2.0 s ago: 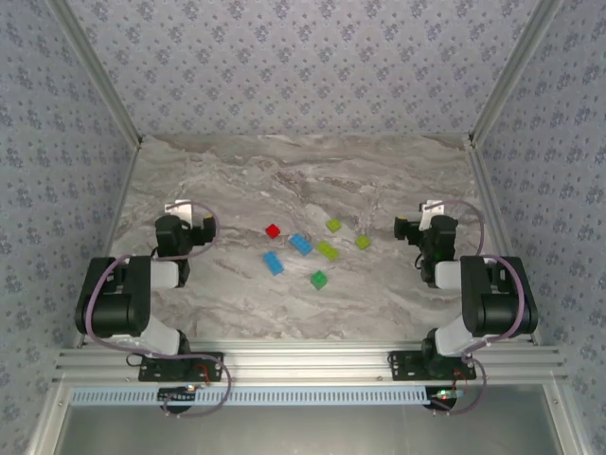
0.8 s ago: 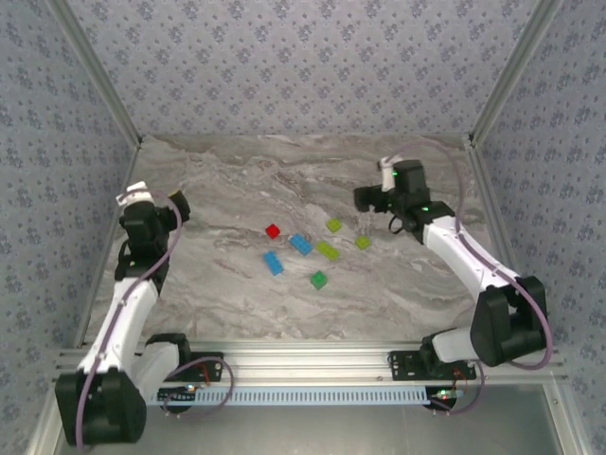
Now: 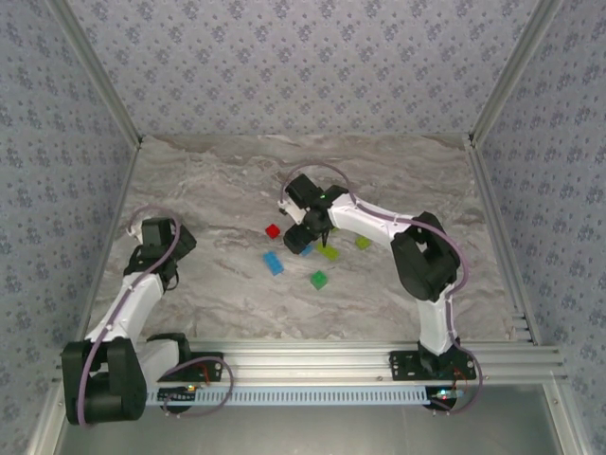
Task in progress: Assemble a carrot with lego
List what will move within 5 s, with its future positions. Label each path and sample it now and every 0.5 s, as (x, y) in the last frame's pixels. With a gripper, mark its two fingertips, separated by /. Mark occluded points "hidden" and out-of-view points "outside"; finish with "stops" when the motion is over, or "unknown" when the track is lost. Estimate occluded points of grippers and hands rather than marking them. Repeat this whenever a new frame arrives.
robot's right gripper: (294, 245)/(313, 229) (294, 251)/(310, 237) (296, 249)/(305, 240) (298, 248)/(305, 242) (307, 242)/(315, 235) (323, 273)/(332, 267) (319, 275)/(327, 269) (317, 279)/(325, 273) (314, 280)/(322, 273) stops

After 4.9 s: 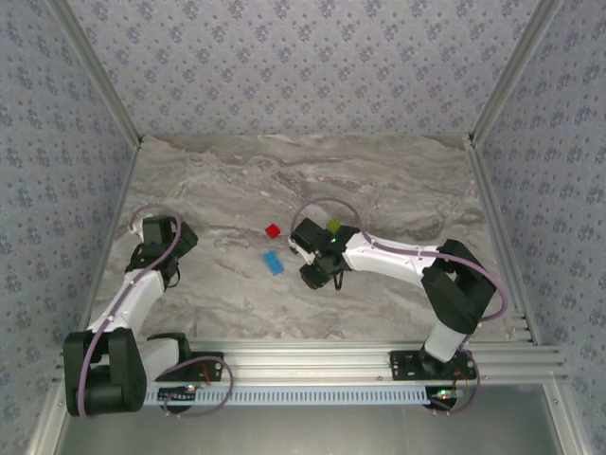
robot's right gripper: (312, 283)/(320, 276) (307, 281)/(315, 274) (297, 252)/(305, 245) (299, 256)/(307, 249) (293, 253)/(301, 247) (290, 252)/(301, 244) (284, 244)/(301, 231) (249, 256)/(268, 242) (261, 267)/(281, 255) (264, 268)/(282, 257) (267, 269)/(279, 261)

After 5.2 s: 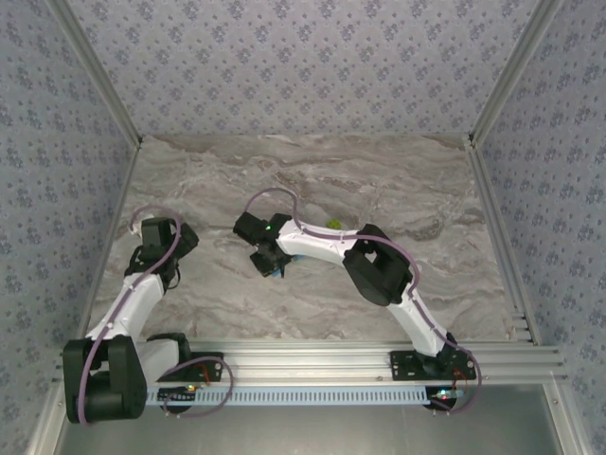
long blue lego brick: (274, 265) hidden (297, 242) (297, 245) stops
robot's left gripper: (159, 253)/(185, 233) (179, 250)/(206, 239) (234, 268)/(260, 275) stops
robot's right gripper: (268, 268)/(277, 262) (263, 245)/(272, 238) (291, 238)/(301, 232) (290, 246)/(299, 240) (292, 247)/(301, 241) (292, 247)/(300, 241) (292, 247)/(300, 242) (292, 249)/(301, 243) stops

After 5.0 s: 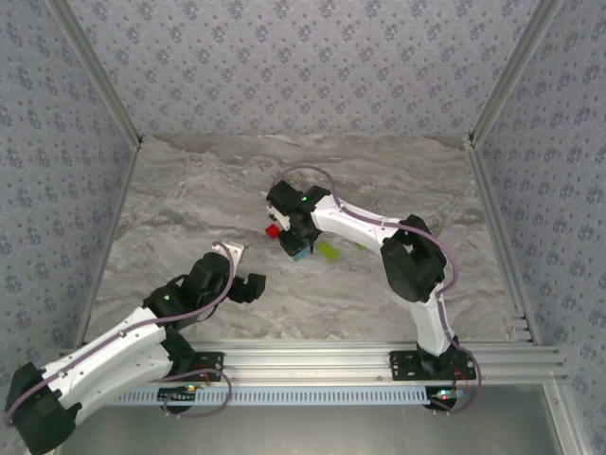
robot's right gripper: (293, 253)/(301, 247) (294, 253)/(302, 247) (296, 253)/(305, 247) (296, 256)/(304, 249) (292, 251)/(300, 245) (291, 258)/(305, 246) (282, 241)/(300, 226) (264, 226)/(281, 212) (265, 233)/(282, 220) (264, 237)/(279, 225) (268, 234)/(278, 226)

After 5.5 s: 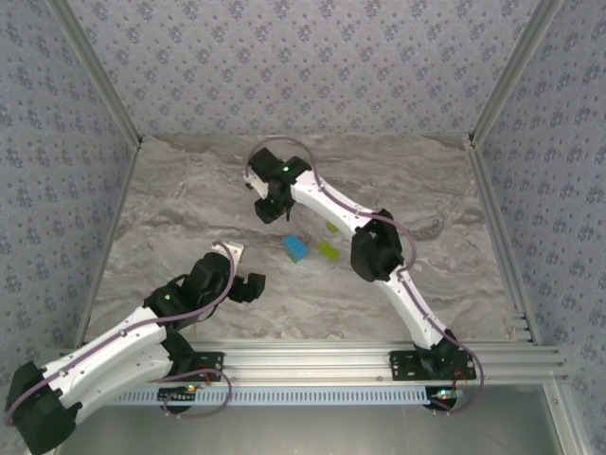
robot's right gripper: (266, 217)/(275, 210) (290, 223)/(300, 216) (289, 238)/(298, 231) (291, 244)/(300, 237) stops

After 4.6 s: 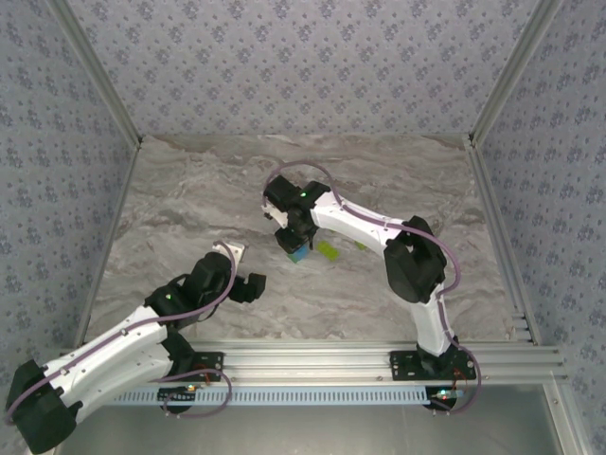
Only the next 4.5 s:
robot's right gripper: (290, 249)/(298, 242) (289, 247)/(297, 240) (287, 238)/(295, 231) (289, 241)/(297, 234) (287, 244)/(300, 233) (290, 225)/(310, 210) (328, 255)/(347, 242) (320, 257)/(338, 245) (320, 252)/(333, 243) (322, 251)/(331, 245)

